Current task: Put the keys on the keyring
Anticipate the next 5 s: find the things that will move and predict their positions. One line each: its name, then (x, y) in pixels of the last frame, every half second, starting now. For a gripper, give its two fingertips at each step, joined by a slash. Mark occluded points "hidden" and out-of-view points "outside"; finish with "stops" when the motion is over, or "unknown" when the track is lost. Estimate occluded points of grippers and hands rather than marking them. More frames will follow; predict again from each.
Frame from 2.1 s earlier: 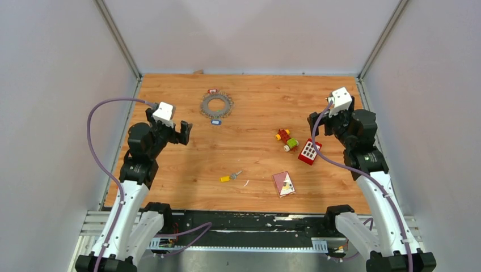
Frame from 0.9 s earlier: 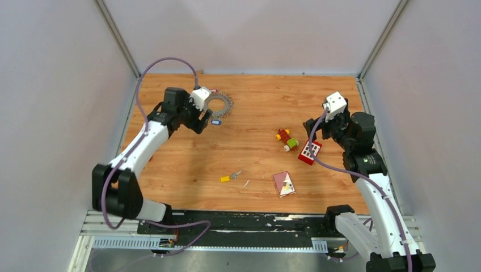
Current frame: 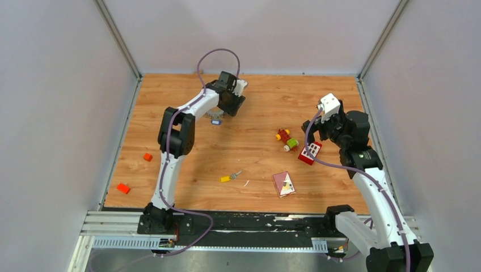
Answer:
large metal keyring with tags: (216, 105) (216, 105) (216, 115) (216, 117) (217, 116) (218, 116) (218, 116) (218, 116) (217, 118) (216, 121) (226, 133)
robot's left gripper: (226, 109)/(235, 114) (226, 115)/(228, 116) (221, 131)/(221, 131) (220, 132)/(222, 134) (229, 123)/(234, 129) (228, 121)/(233, 126) (230, 117)/(233, 122) (229, 119)/(232, 122) (229, 120)/(229, 120) (230, 123)/(230, 123) (235, 126)/(235, 126)
robot's right gripper: (302, 126)/(323, 113) (301, 127)/(321, 114) (299, 130)/(319, 116) (298, 131)/(317, 118) (298, 133)/(316, 119) (297, 133)/(316, 119) (297, 134)/(315, 120) (297, 134)/(315, 120) (297, 134)/(315, 120) (295, 135)/(312, 120) (280, 133)/(291, 113)

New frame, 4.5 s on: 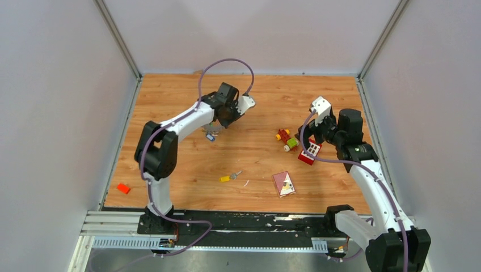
large metal keyring with tags: (216, 121) (226, 133) (235, 146) (243, 158) (244, 160) (240, 160) (241, 160) (244, 160) (248, 161) stops
robot's left gripper: (230, 123)/(230, 123) (234, 125)/(234, 125) (241, 135)/(241, 135) (247, 145)/(247, 145) (250, 145)/(250, 145) (250, 146)/(250, 146) (250, 145)/(250, 145) (250, 144)/(250, 144) (250, 146)/(250, 146) (250, 145)/(250, 145) (247, 145)/(247, 149)
robot's right gripper: (295, 135)/(313, 120) (280, 134)/(291, 113) (259, 141)/(262, 125) (254, 144)/(254, 137) (253, 146)/(253, 141) (250, 149)/(250, 144) (250, 148)/(250, 146) (250, 148)/(250, 147) (250, 147)/(250, 145) (250, 145)/(250, 145) (252, 149)/(252, 149)

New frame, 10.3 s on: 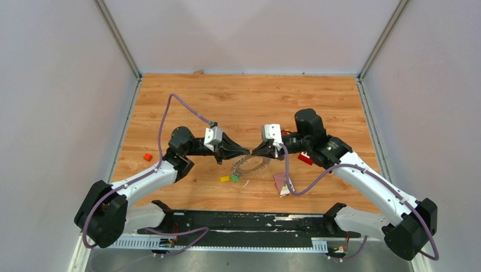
robot's left gripper: (250, 152)/(250, 152) (250, 145)/(250, 151) (249, 150)/(247, 157) (247, 153)/(246, 157) (244, 152)/(242, 157) (244, 150)/(243, 154) (244, 152)/(242, 156) stops

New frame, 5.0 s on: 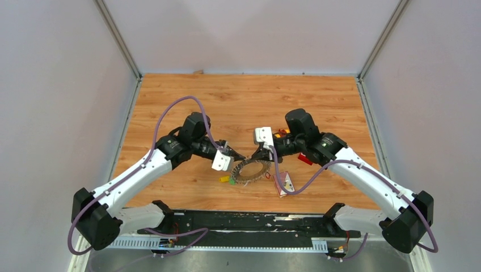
robot's left gripper: (245, 159)/(245, 159) (246, 162)/(246, 162) (251, 156)/(251, 156) (253, 155)/(253, 155) (253, 155)/(253, 155) (253, 155)/(253, 155) (254, 154)/(254, 154) (253, 150)/(252, 157) (254, 153)/(253, 157) (256, 155)/(256, 158) (256, 157)/(256, 159)

